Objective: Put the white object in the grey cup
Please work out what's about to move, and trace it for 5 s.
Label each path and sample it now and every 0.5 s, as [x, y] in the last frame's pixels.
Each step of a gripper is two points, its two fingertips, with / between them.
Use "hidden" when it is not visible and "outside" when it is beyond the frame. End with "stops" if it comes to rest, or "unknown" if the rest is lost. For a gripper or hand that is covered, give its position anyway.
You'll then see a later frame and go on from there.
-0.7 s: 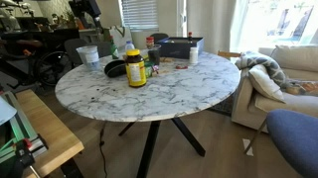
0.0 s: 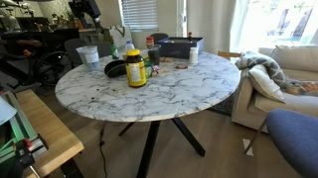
gripper: [99, 28]/[87, 28] [99, 28]/[88, 28] [105, 40]/[95, 38] [112, 57]/[102, 54] [113, 63]/[103, 60] [114, 60]/[103, 58] [113, 53]/[101, 53] [117, 60]/[106, 59] [117, 61]/[108, 61] [115, 55]/[105, 55] [117, 61]/[107, 60]

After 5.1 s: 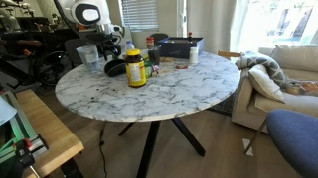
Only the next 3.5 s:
small white object: [109, 59] [107, 57] [104, 54] [101, 52] [98, 55] [95, 58] [92, 60] [92, 60]
gripper: [117, 61]/[107, 61] [114, 67]/[106, 66] [115, 67]/[111, 66] [104, 48]/[100, 47] [91, 38]/[85, 37] [88, 40]/[79, 39] [95, 37]/[79, 35] [94, 39]/[77, 37]

